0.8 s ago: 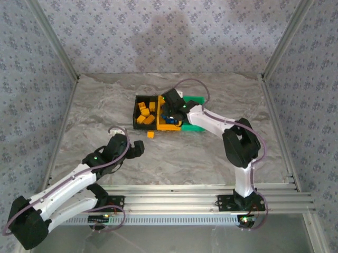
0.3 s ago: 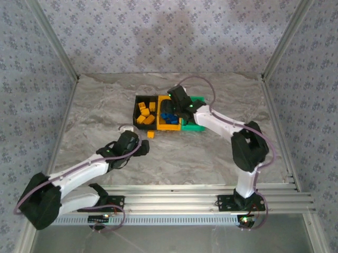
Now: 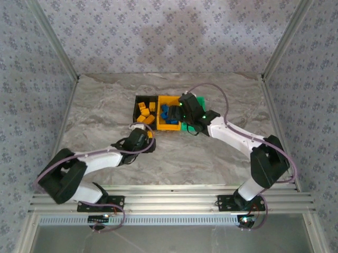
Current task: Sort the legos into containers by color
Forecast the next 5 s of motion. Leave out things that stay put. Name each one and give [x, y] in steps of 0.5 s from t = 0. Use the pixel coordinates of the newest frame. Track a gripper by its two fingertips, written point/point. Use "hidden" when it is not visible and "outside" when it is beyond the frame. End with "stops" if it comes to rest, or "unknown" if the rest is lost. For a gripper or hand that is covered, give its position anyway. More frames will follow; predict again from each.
yellow lego brick: [151, 134] hidden hidden hidden hidden hidden hidden [152, 114] stops
robot's left gripper: [136, 141]/[152, 141] [144, 133]/[154, 133] [147, 137]/[153, 137] [143, 109]/[149, 108] [140, 109]/[158, 106] [121, 117]/[141, 116] [83, 128]/[101, 122] [91, 125]/[109, 121] stops
robot's right gripper: [172, 111]/[185, 113] [180, 113]/[193, 115] [184, 114]/[197, 117] [189, 120]/[202, 124] [194, 120]/[208, 125] [204, 119]/[223, 126] [212, 121]/[232, 127] [220, 124]/[240, 131] [223, 128]/[242, 136] [229, 119]/[249, 125] [231, 124]/[250, 127]

